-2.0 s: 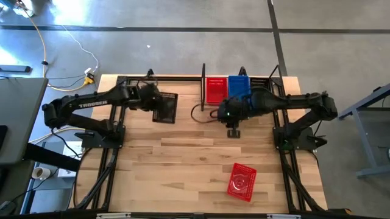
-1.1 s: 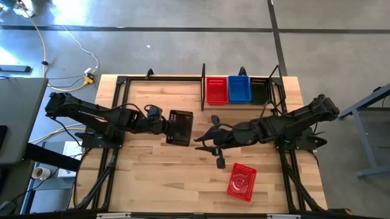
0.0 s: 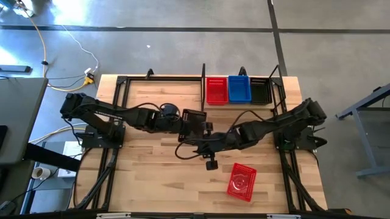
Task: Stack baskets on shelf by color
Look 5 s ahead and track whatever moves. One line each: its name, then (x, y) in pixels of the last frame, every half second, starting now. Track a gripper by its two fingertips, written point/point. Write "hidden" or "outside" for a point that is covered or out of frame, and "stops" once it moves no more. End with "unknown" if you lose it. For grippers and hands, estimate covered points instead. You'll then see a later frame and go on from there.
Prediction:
black plastic basket: (193, 127) (196, 126) (199, 125) (203, 124) (207, 124) (213, 124) (229, 112) (246, 100) (257, 91) (260, 89) (262, 88)
robot's left gripper: (184, 124)/(184, 124) (188, 125)/(188, 125) (190, 124)/(190, 124) (195, 123)/(195, 123) (195, 123)/(197, 124) (194, 119)/(198, 120) (196, 113)/(200, 115) (195, 111)/(199, 112) (195, 106)/(199, 108) stops
robot's right gripper: (193, 151)/(193, 146) (197, 148)/(196, 143) (200, 145)/(200, 140) (204, 140)/(204, 137) (205, 140)/(205, 140) (212, 139)/(212, 139) (224, 131)/(224, 131) (243, 116)/(243, 116) (255, 105)/(255, 105) (262, 104)/(262, 104) (263, 103)/(263, 103)

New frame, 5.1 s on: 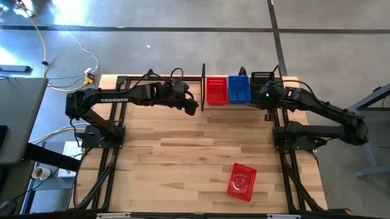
robot's left gripper: (194, 103)/(198, 105) (194, 103)/(198, 105) (194, 103)/(198, 105) (194, 103)/(198, 104) (194, 103)/(198, 104) (194, 103)/(198, 104) (194, 103)/(198, 104) (194, 103)/(198, 104) (194, 103)/(198, 104) (192, 104)/(196, 106) (182, 115)/(185, 119)
robot's right gripper: (262, 101)/(262, 101) (262, 100)/(262, 100) (262, 100)/(262, 100) (262, 99)/(262, 99) (262, 99)/(262, 99) (263, 100)/(263, 100) (262, 99)/(262, 99) (263, 100)/(263, 97) (266, 101)/(266, 97) (260, 111)/(262, 108) (251, 129)/(252, 127)

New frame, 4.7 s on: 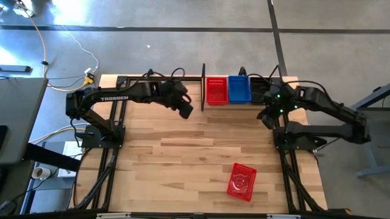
red plastic basket: (242, 182) (242, 182) (242, 182) (242, 182) (242, 182) (242, 182) (242, 182) (244, 181) (239, 174) (228, 146) (221, 115)
robot's left gripper: (188, 108)/(191, 110) (180, 116)/(183, 120) (179, 117)/(182, 121) (179, 117)/(182, 121) (179, 117)/(182, 121) (179, 116)/(182, 120) (178, 116)/(181, 120) (178, 116)/(181, 120) (178, 114)/(181, 118) (177, 108)/(180, 112) (176, 108)/(180, 111)
robot's right gripper: (257, 118)/(258, 115) (246, 139)/(247, 137) (243, 169)/(244, 167) (237, 185)/(238, 183) (236, 189)/(238, 185) (237, 200)/(240, 194) (237, 202)/(240, 196) (239, 198)/(239, 198) (235, 194)/(235, 194) (227, 169)/(227, 169) (224, 129)/(224, 129)

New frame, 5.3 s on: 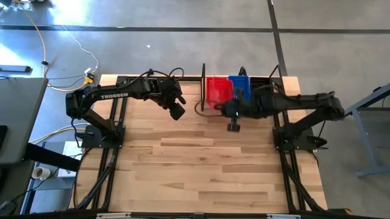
robot's left gripper: (176, 108)/(180, 111) (176, 108)/(180, 111) (176, 108)/(180, 111) (176, 108)/(180, 111) (176, 108)/(180, 111) (176, 108)/(180, 111) (177, 111)/(180, 115) (173, 117)/(175, 122) (163, 130)/(163, 135) (155, 134)/(153, 140) (152, 133)/(150, 138)
robot's right gripper: (224, 110)/(224, 110) (225, 91)/(225, 91) (222, 96)/(222, 96) (221, 98)/(221, 98) (221, 98)/(221, 97) (223, 99)/(223, 96) (220, 99)/(221, 95) (210, 104)/(212, 101) (198, 111)/(200, 108) (196, 113)/(198, 109) (222, 103)/(224, 99)

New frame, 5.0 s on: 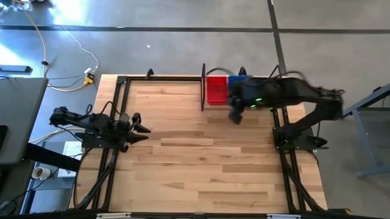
robot's right gripper: (222, 103)/(224, 99) (271, 86)/(273, 82) (266, 105)/(267, 101) (251, 120)/(251, 117) (246, 126)/(246, 123) stops

